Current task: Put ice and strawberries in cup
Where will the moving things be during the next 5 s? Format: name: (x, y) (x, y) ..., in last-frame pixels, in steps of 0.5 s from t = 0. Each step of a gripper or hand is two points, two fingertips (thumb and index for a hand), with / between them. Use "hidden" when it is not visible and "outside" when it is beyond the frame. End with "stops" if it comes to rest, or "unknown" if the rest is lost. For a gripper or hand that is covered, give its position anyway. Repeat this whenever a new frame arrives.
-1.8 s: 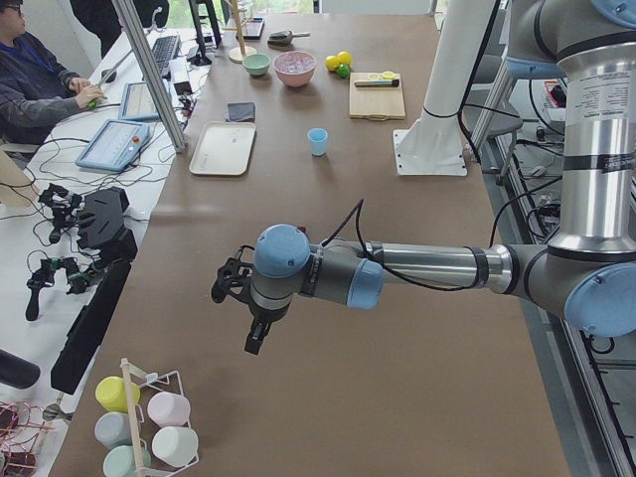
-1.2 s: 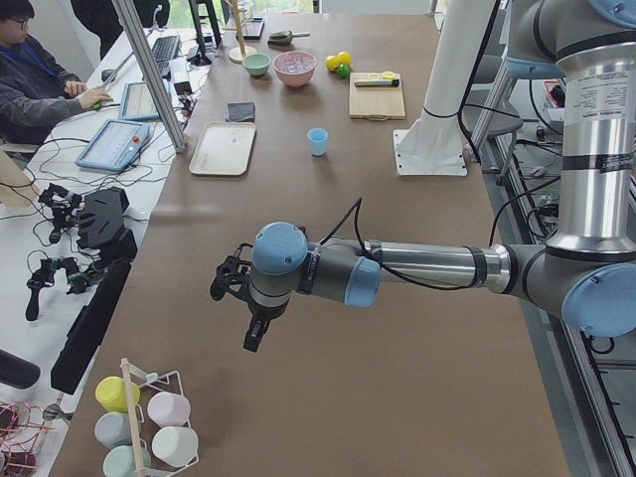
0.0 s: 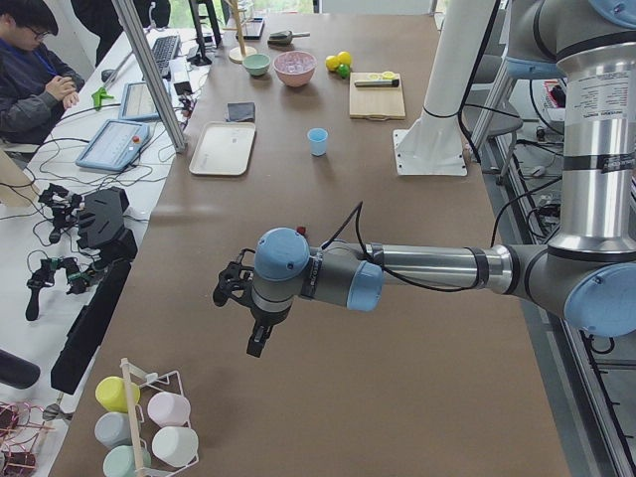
hand on the left: (71, 81)/(75, 88) (71, 82)/(76, 89) (71, 82)/(76, 89) (70, 81)/(75, 89) (70, 81)/(75, 88) (62, 73)/(67, 80) (53, 64)/(58, 70) (41, 51)/(44, 55) (20, 33)/(17, 29) (25, 37)/(25, 35) (43, 52)/(49, 57)
robot's right gripper: (316, 9)/(316, 2) (314, 9)/(315, 1) (314, 8)/(314, 1) (302, 8)/(299, 1) (287, 35)/(281, 27) (290, 55)/(281, 46) (290, 68)/(282, 61) (291, 69)/(285, 64) (292, 70)/(286, 65) (293, 72)/(288, 66) (295, 74)/(290, 69)

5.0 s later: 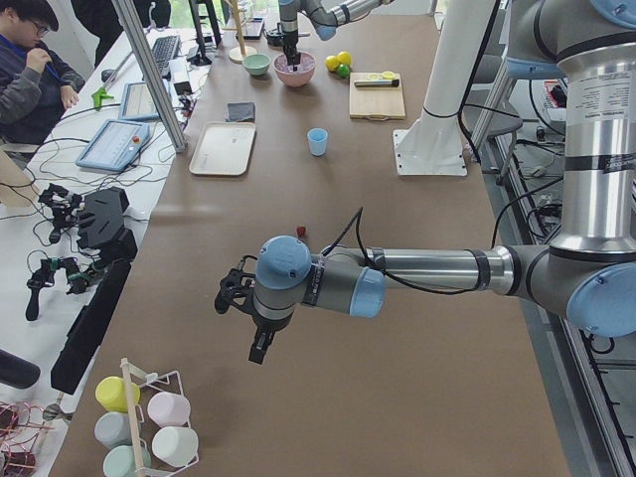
clear ice cube: (294, 69) (293, 68) (293, 68) (290, 62) (288, 54) (290, 61) (298, 85) (306, 109) (312, 127) hidden hidden
hand on the left: (43, 52)/(49, 57) (53, 64)/(59, 70) (63, 76)/(69, 84) (68, 82)/(74, 90) stops
robot's left gripper: (259, 355)/(274, 318) (258, 353)/(273, 317) (258, 352)/(273, 316) (258, 352)/(273, 316) (259, 353)/(274, 317) (259, 353)/(274, 317) (259, 354)/(274, 318) (261, 358)/(275, 322) (258, 362)/(272, 325) (252, 366)/(267, 329) (250, 363)/(265, 326)
robot's right gripper: (295, 74)/(290, 69) (296, 75)/(291, 70) (295, 75)/(291, 71) (289, 66)/(286, 63) (287, 58)/(285, 55) (293, 66)/(292, 63) (306, 97)/(306, 95) (306, 124)/(306, 122) (312, 132)/(312, 130) (312, 133)/(312, 130) (310, 128)/(310, 120)

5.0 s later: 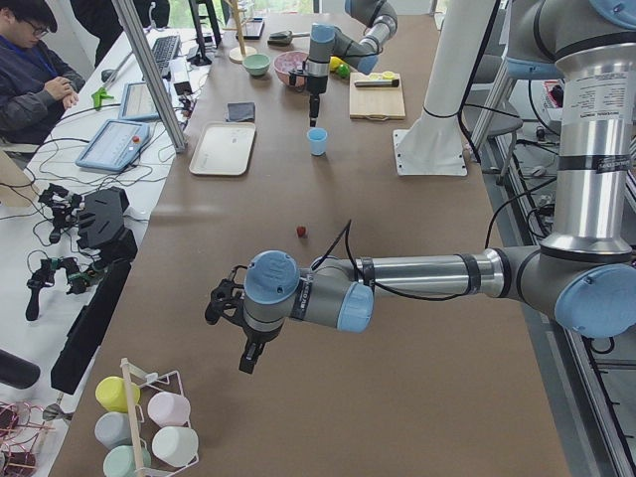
robot's left gripper: (250, 363)/(265, 326) (250, 361)/(265, 324) (251, 357)/(267, 321) (248, 354)/(265, 318) stops
robot's right gripper: (310, 128)/(310, 120) (288, 93)/(286, 84) (283, 63)/(276, 52) (290, 64)/(283, 53) (288, 72)/(282, 62) (287, 74)/(283, 68) (289, 73)/(284, 66) (292, 76)/(288, 69) stops

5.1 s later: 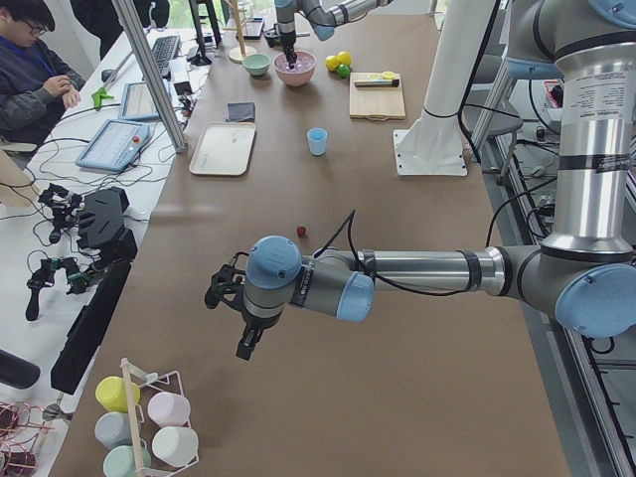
clear ice cube: (292, 68) (299, 62) (309, 70) (322, 108) (324, 126) hidden hidden hidden hidden hidden hidden
robot's right gripper: (292, 72)/(290, 69) (292, 51)/(290, 48) (312, 79)/(311, 78) (326, 123)/(325, 120) (324, 131)/(323, 129) (320, 135)/(320, 132) (319, 136)/(320, 129) (304, 112)/(305, 106) (285, 65)/(282, 58) (286, 55)/(279, 46) (290, 63)/(283, 54)

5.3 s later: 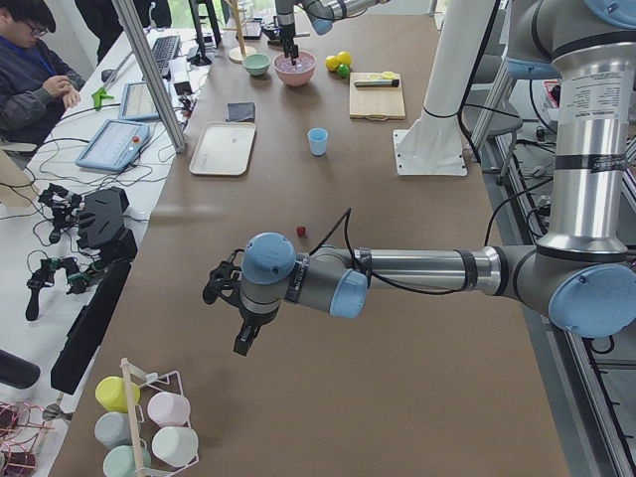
clear ice cube: (301, 69) (301, 69) (301, 69) (301, 69) (301, 69) (295, 62) (289, 55) (297, 81) (306, 107) (313, 130) hidden
robot's left gripper: (245, 347)/(263, 312) (243, 344)/(261, 310) (240, 341)/(259, 307) (238, 338)/(257, 305) (237, 337)/(256, 304) (237, 337)/(256, 304) (237, 337)/(256, 304) (237, 337)/(256, 304) (231, 337)/(251, 304) (230, 339)/(249, 306) (221, 317)/(243, 287)
robot's right gripper: (294, 68)/(287, 60) (299, 72)/(292, 67) (302, 73)/(295, 67) (303, 75)/(296, 70) (301, 74)/(298, 72) (291, 64)/(288, 62) (291, 57)/(290, 55) (310, 106)/(309, 103) (313, 132)/(313, 129) (313, 134)/(314, 129) (302, 118)/(304, 107)

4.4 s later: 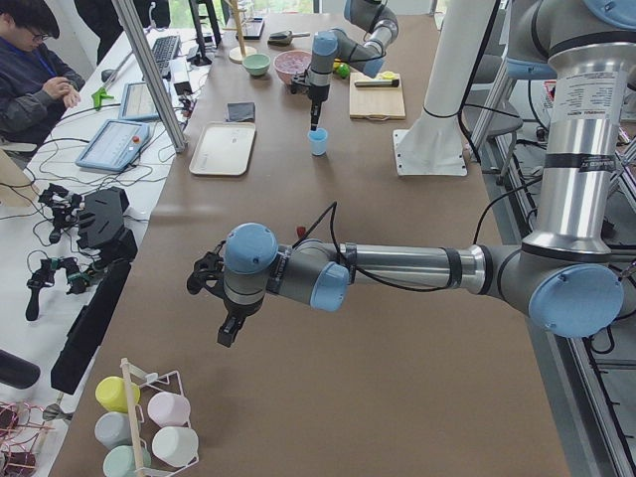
robot's left gripper: (230, 339)/(249, 306) (223, 324)/(244, 292) (208, 262)/(230, 238) (232, 216)/(247, 193) (260, 222)/(272, 201) (283, 226)/(294, 206) (290, 231)/(300, 212) (290, 237)/(300, 220) (294, 239)/(301, 226) stops
robot's right gripper: (313, 134)/(313, 130) (305, 122)/(307, 111) (283, 79)/(284, 68) (274, 39)/(274, 30) (280, 33)/(281, 25) stops

